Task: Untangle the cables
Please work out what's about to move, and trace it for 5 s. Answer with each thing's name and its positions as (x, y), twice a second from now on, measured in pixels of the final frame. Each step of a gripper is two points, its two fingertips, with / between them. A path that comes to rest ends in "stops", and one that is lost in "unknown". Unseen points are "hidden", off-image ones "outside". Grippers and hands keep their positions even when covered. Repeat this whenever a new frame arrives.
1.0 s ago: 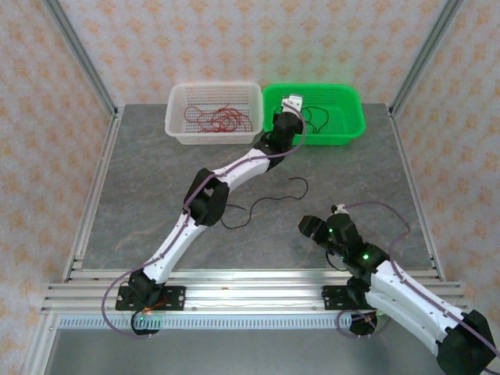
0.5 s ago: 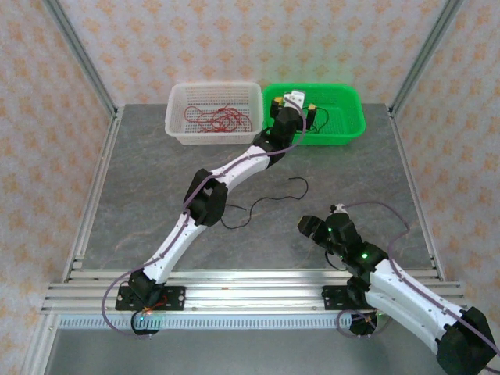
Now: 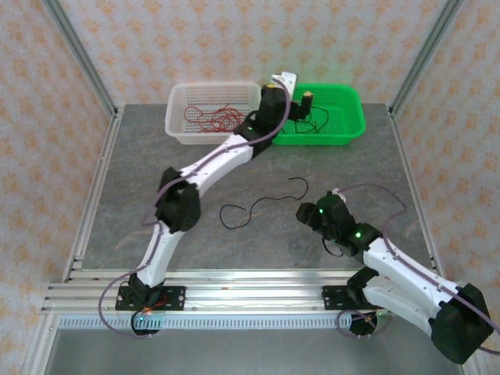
black cable: (262, 202) (262, 202) (262, 202) (262, 202) (262, 202) (262, 202) (271, 191) (296, 170) (305, 135) (313, 99) (309, 101)
robot's left gripper: (276, 86)/(304, 92) (233, 123)/(262, 125) (220, 153)/(248, 154) (216, 159)/(244, 160) (215, 160)/(243, 162) (214, 160)/(242, 162) (211, 172)/(237, 173) (206, 180)/(231, 180) stops
robot's right gripper: (302, 210)/(318, 219) (292, 195)/(311, 201) (283, 195)/(293, 210) (285, 190)/(292, 206) (283, 190)/(287, 201) (284, 196)/(284, 196) (292, 179)/(292, 179) (304, 159)/(304, 159) (324, 90)/(324, 90) (327, 61)/(327, 61) (318, 70)/(318, 70)

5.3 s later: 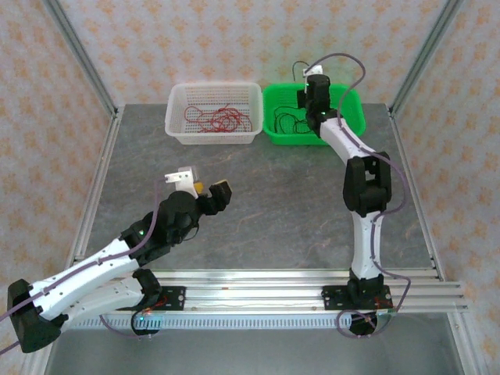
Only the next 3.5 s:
black cable: (305, 108) (305, 120) stops
robot's left gripper: (202, 184)/(225, 181) (201, 185)/(224, 182) (196, 185)/(221, 182) (152, 196)/(176, 187) (98, 205)/(123, 184) (129, 198)/(156, 187) (128, 177)/(155, 167) (140, 174)/(168, 169)
robot's right gripper: (311, 87)/(311, 87) (311, 122)/(312, 121) (303, 118)/(325, 114) (325, 117)/(356, 120) (338, 182)/(367, 189) (344, 177)/(372, 186) (342, 166)/(368, 173) (341, 167)/(367, 174)

